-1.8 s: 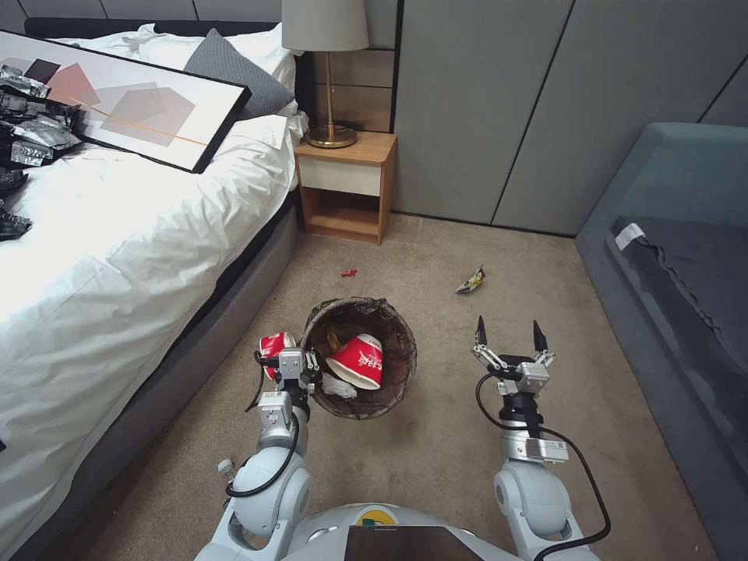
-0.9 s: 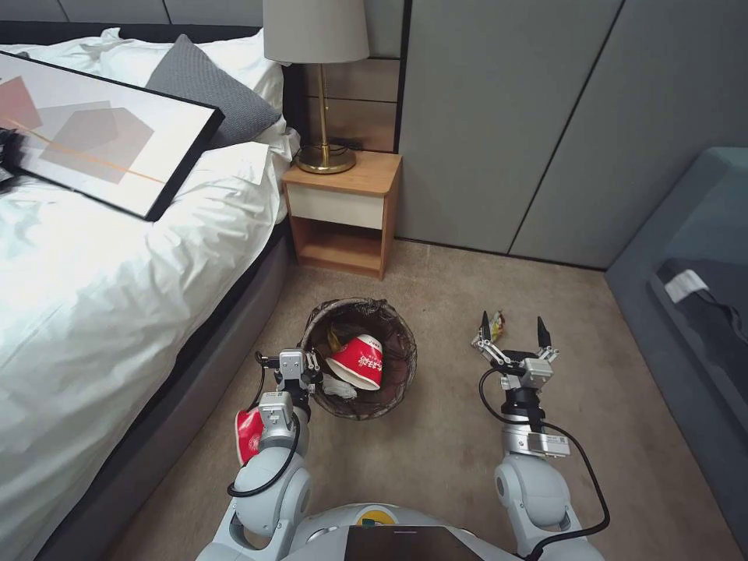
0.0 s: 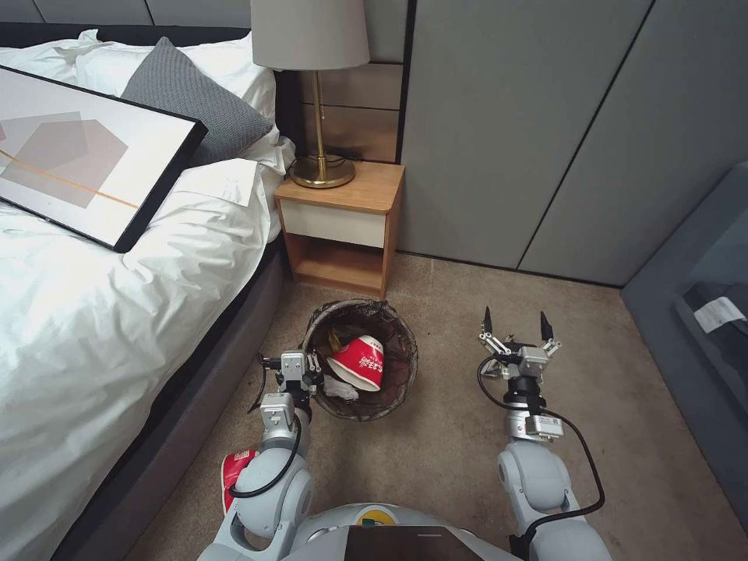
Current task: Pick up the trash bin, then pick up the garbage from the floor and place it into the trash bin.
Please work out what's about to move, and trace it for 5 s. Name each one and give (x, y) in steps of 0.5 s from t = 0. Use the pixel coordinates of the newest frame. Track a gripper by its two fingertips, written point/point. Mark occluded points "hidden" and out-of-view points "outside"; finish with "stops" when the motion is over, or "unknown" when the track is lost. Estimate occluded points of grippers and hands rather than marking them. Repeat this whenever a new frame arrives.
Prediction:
gold and silver snack wrapper: (501, 355) (501, 355) (501, 355) (501, 355) (501, 355) (500, 353) (498, 348) (487, 346) (493, 329) (503, 291) (424, 250)
robot's right gripper: (540, 312)/(488, 308) (529, 331)/(485, 323) (514, 343)/(477, 334) (514, 351)/(478, 342) (516, 359)/(480, 350) (511, 369)/(483, 362) (501, 366)/(491, 364) (498, 365)/(497, 365) (500, 356)/(500, 356) (513, 307)/(512, 307) (469, 273)/(468, 273)

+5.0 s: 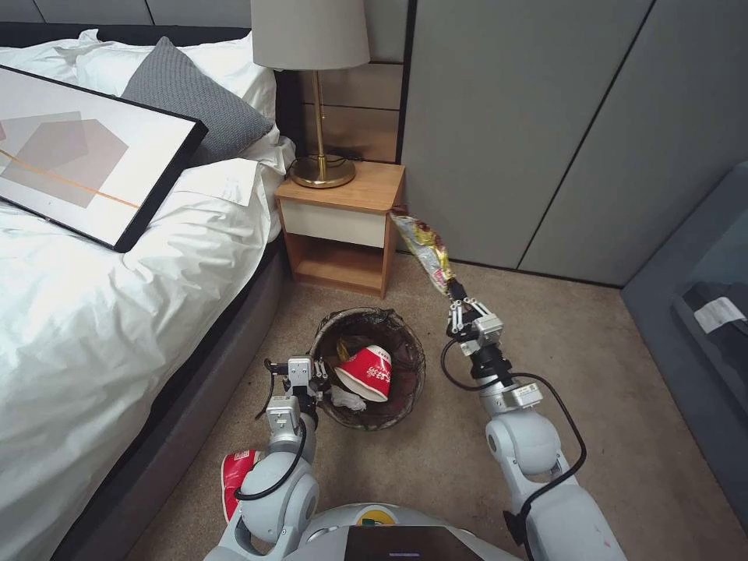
gold and silver snack wrapper: (424, 250) (387, 273) (371, 312) (365, 328) (364, 334) (363, 352) (361, 366) stops
robot's right gripper: (469, 273)/(468, 273) (417, 291)/(417, 291) (396, 335)/(396, 335) (387, 350)/(387, 350) (392, 352)/(382, 359) (408, 343)/(376, 363) (415, 342)/(375, 367) (481, 307)/(429, 317) (536, 323)/(483, 318) stops

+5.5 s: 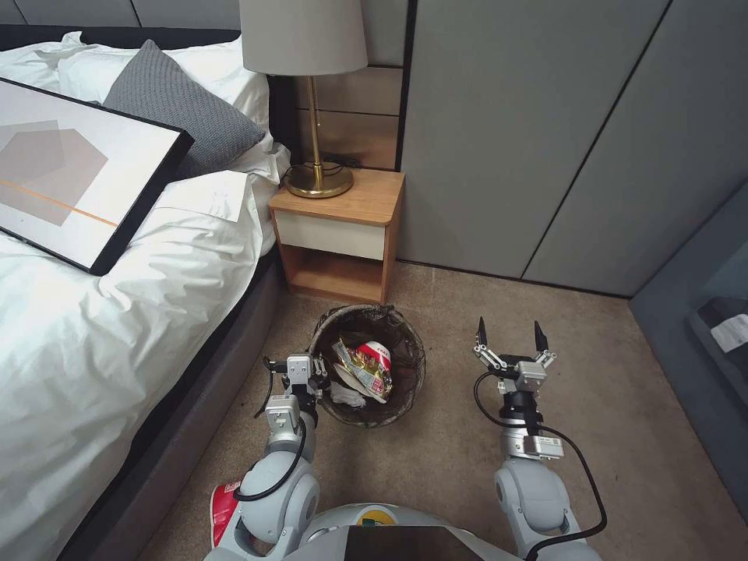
robot's right gripper: (534, 323)/(482, 319) (533, 322)/(481, 319) (530, 321)/(479, 318) (532, 321)/(480, 317) (533, 318)/(480, 315) (532, 317)/(479, 314) (521, 306)/(470, 307) (483, 330)/(445, 338) (470, 349)/(436, 356) (462, 356)/(430, 363) (459, 360)/(428, 367)

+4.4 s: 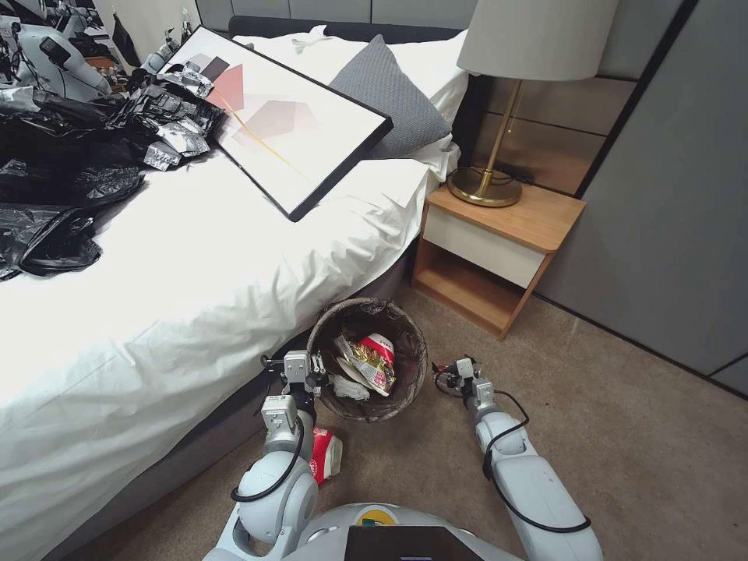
small red candy wrapper: (444, 370) (444, 370) (444, 370) (444, 370) (444, 370) (444, 370) (442, 370) (442, 371) (445, 365) (449, 355) (424, 340)
robot's right gripper: (462, 354)/(431, 362) (459, 360)/(429, 368) (459, 360)/(429, 368) (459, 360)/(429, 368) (456, 363)/(427, 372) (455, 365)/(426, 373) (450, 365)/(430, 371) (443, 370)/(437, 372) (446, 374)/(446, 374) (448, 367)/(447, 367) (449, 306)/(449, 306)

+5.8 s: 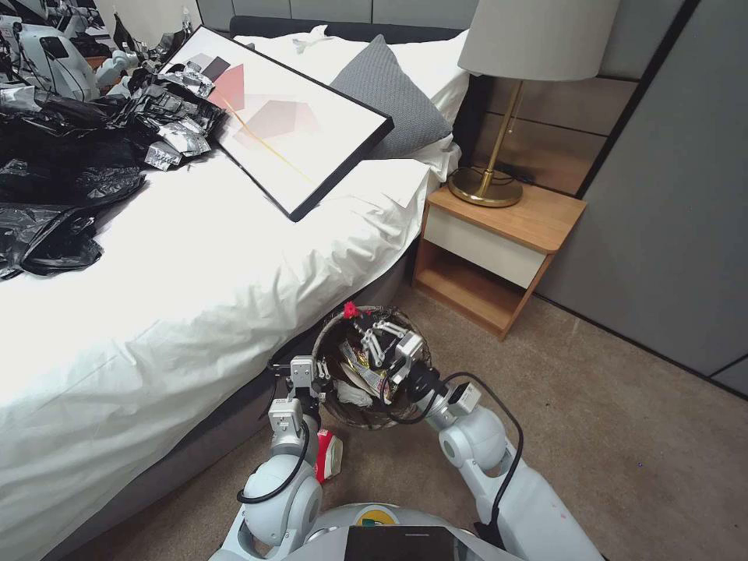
small red candy wrapper: (352, 312) (346, 346) (348, 377) (348, 393) (349, 392) (349, 392) (353, 389) (368, 390) (372, 397) (372, 399) (366, 394)
robot's right gripper: (370, 286)/(370, 286) (341, 323)/(341, 323) (349, 333)/(332, 350) (370, 317)/(333, 351) (462, 290)/(412, 305) (486, 315)/(438, 321) (487, 311)/(439, 315) (488, 305)/(440, 309) stops

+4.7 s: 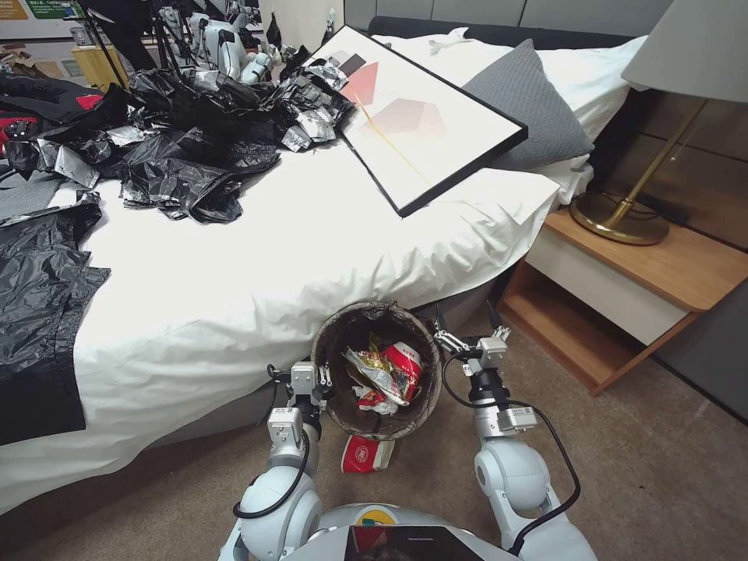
round trash bin with dark liner: (378, 370) (375, 367) (374, 374) (374, 375) (374, 379) (374, 384) (373, 385) (373, 386) (368, 386) stops
gold and silver snack wrapper: (378, 373) (367, 367) (363, 371) (363, 372) (362, 376) (360, 379) (361, 374) (362, 366) (359, 363) stops
small red candy wrapper: (372, 400) (361, 393) (351, 396) (351, 397) (349, 403) (348, 408) (345, 408) (342, 407) stops
robot's right gripper: (484, 302)/(437, 306) (483, 302)/(436, 305) (484, 299)/(437, 303) (485, 297)/(437, 300) (485, 296)/(438, 299) (485, 295)/(437, 298) (486, 295)/(439, 298) (486, 307)/(438, 312) (477, 349)/(432, 354) (473, 384)/(432, 391) (474, 419)/(436, 418)

